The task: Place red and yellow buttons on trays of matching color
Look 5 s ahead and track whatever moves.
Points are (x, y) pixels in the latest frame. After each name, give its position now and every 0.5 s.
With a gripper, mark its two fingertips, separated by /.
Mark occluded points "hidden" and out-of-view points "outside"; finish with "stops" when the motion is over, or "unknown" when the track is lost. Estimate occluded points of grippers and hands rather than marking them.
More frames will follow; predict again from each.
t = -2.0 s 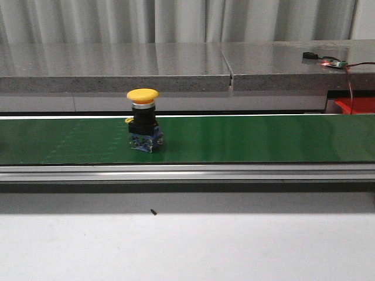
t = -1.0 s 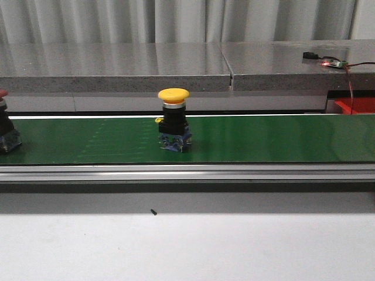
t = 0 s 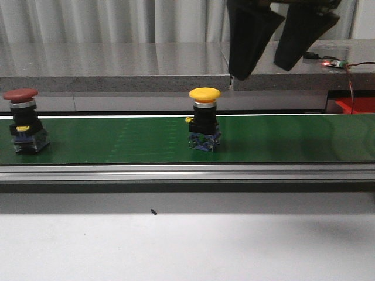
yellow push button: (204, 119) (220, 119) (228, 109) (320, 65) hidden hidden hidden hidden hidden hidden hidden
red push button: (26, 121) (41, 121) (56, 121) (69, 121) (84, 120) (100, 120) (116, 120) (131, 120) (146, 120) (162, 120) (176, 119)
robot's right gripper: (247, 70)/(284, 63) (211, 106)/(239, 97) (215, 103)/(230, 97) (305, 31)/(326, 32) outside outside outside outside outside outside (367, 87)/outside

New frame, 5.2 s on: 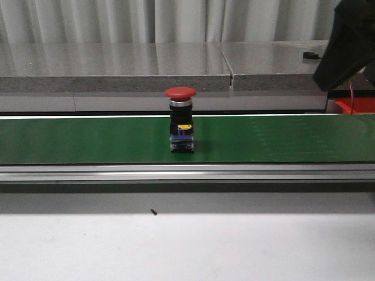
red push button: (181, 119) (195, 119) (210, 119) (232, 110) (276, 70) hidden hidden hidden hidden hidden hidden
robot's right gripper: (332, 79)/(374, 78) (262, 90)/(297, 86) (209, 104)/(239, 96) (211, 106)/(228, 102) (248, 67)/(265, 65) outside outside outside outside outside outside

